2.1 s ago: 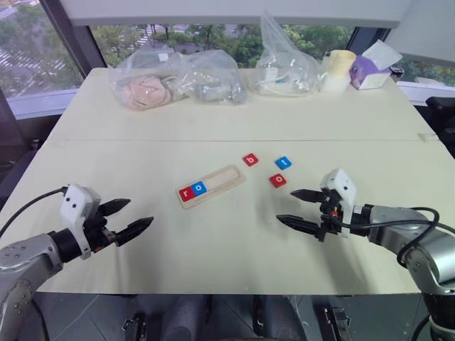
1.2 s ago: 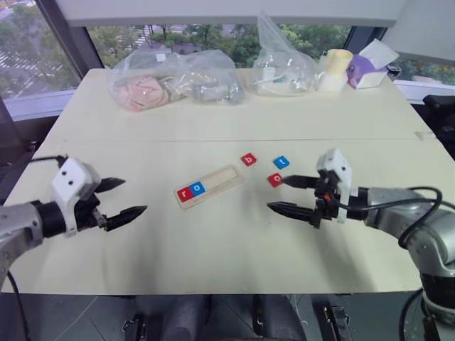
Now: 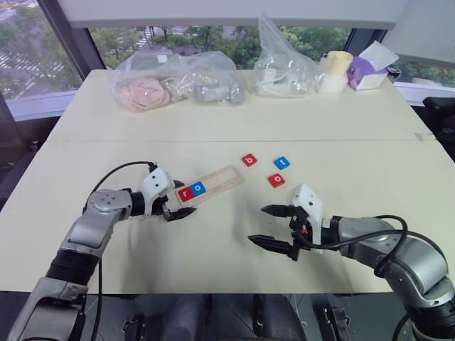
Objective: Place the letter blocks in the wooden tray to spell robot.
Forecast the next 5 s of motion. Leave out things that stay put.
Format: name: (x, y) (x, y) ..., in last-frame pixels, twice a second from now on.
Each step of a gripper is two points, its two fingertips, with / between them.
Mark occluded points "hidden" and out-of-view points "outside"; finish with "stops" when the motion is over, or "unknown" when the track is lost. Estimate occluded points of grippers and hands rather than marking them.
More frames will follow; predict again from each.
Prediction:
wooden tray: (209, 187) (209, 187) (212, 189) (219, 204) (226, 206) (224, 205) (222, 205) (221, 205) stops
red letter r block: (186, 194) (186, 194) (188, 196) (193, 207) (202, 203) (200, 202) (197, 202) (196, 202) (196, 202) (194, 202) (193, 202)
blue letter o block: (198, 188) (198, 188) (201, 190) (208, 204) (216, 203) (214, 202) (211, 202) (210, 202) stops
red letter b block: (249, 160) (249, 160) (249, 160) (250, 160) (250, 160) (246, 159) (243, 159) (263, 157) (297, 154) (292, 202) (290, 211)
red letter o block: (276, 180) (276, 180) (276, 180) (277, 180) (277, 180) (273, 179) (270, 178) (269, 178) stops
blue letter t block: (282, 163) (282, 163) (282, 163) (283, 163) (282, 163) (279, 162) hidden hidden (275, 161) (273, 160) (271, 160)
left gripper: (184, 184)/(197, 209) (184, 184)/(196, 209) (186, 187)/(196, 209) (192, 197)/(197, 222) (201, 191)/(200, 218) (183, 181)/(185, 209) (152, 161)/(168, 184) (161, 159)/(181, 182) (186, 164)/(203, 190) (206, 174)/(220, 202) (205, 175)/(219, 203)
right gripper: (261, 209)/(247, 237) (266, 204)/(253, 231) (264, 200)/(250, 227) (280, 199)/(264, 224) (291, 208)/(273, 230) (286, 190)/(267, 211) (258, 155)/(241, 170) (265, 146)/(253, 159) (298, 144)/(290, 158) (294, 193)/(283, 200) (296, 197)/(272, 198)

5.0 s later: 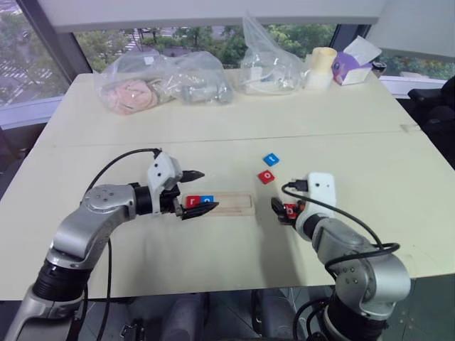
red letter b block: (290, 211) (290, 211) (291, 211) (255, 188) (220, 196) (220, 202) (220, 200) (219, 201) stops
left gripper: (205, 175)/(219, 203) (199, 202)/(203, 242) (194, 207)/(198, 245) (160, 198)/(169, 229) (158, 203)/(170, 232) (159, 202)/(172, 232) (162, 198)/(175, 227) (164, 197)/(177, 225) (174, 185)/(188, 213) (192, 170)/(207, 198) (201, 173)/(216, 201)
right gripper: (296, 197)/(272, 198) (304, 200)/(293, 226) (292, 201)/(291, 221) (260, 180)/(256, 195) (224, 188)/(221, 203) (223, 193)/(220, 209) (219, 187)/(218, 214) (218, 189)/(216, 217) (238, 172)/(227, 193) (269, 149)/(248, 161) (264, 166)/(251, 178)

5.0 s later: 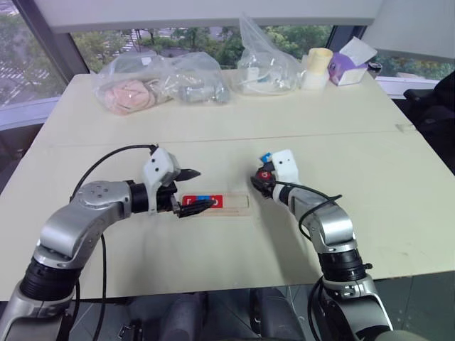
red letter o block: (264, 175) (279, 188) (296, 205) (294, 209) (293, 209) (287, 206) (270, 203) (250, 202) (230, 201) stops
left gripper: (201, 173)/(216, 201) (210, 180)/(223, 208) (221, 185)/(233, 215) (214, 194)/(223, 226) (206, 205)/(212, 240) (198, 208)/(203, 242) (191, 207)/(197, 240) (185, 205)/(193, 238) (179, 204)/(189, 236) (182, 204)/(191, 236) (183, 195)/(193, 226)
right gripper: (264, 166)/(251, 178) (280, 180)/(270, 188) (296, 198)/(287, 203) (300, 198)/(288, 212) (300, 198)/(291, 223) (291, 196)/(285, 216) (273, 196)/(270, 211) (253, 194)/(250, 210) (232, 193)/(230, 209) (235, 190)/(233, 207) (246, 176)/(238, 194)

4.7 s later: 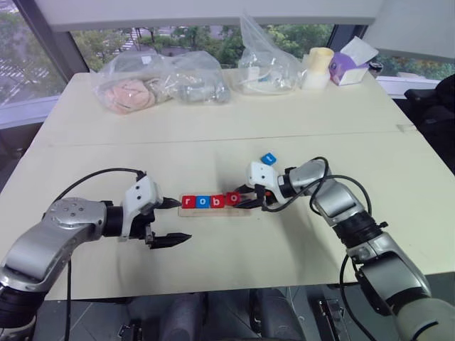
blue letter t block: (269, 159) (269, 159) (269, 159) (273, 157) (295, 154) (292, 178) (289, 203) (283, 204) (275, 198) (260, 197) (246, 200)
left gripper: (182, 204)/(192, 236) (183, 189)/(194, 219) (185, 173)/(197, 202) (186, 164)/(202, 190) (191, 175)/(204, 204) (195, 190)/(204, 221) (200, 204)/(205, 237) (196, 210)/(200, 247) (189, 211)/(194, 247) (186, 211)/(192, 245) (191, 212)/(197, 246)
right gripper: (235, 190)/(232, 207) (253, 167)/(242, 186) (272, 145)/(252, 166) (279, 146)/(264, 158) (296, 144)/(287, 158) (294, 157)/(278, 173) (291, 170)/(268, 187) (285, 191)/(272, 213) (278, 189)/(271, 207) (263, 190)/(261, 206) (247, 193)/(246, 208)

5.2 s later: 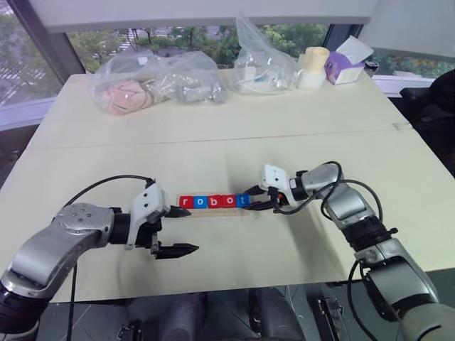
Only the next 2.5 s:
left gripper: (192, 214)/(199, 247) (193, 215)/(200, 248) (193, 215)/(200, 248) (191, 214)/(198, 246) (190, 212)/(199, 244) (178, 205)/(192, 232)
right gripper: (244, 193)/(242, 208) (241, 192)/(240, 208) (237, 186)/(237, 217) (241, 185)/(239, 215) (240, 178)/(237, 207) (237, 171)/(232, 204)

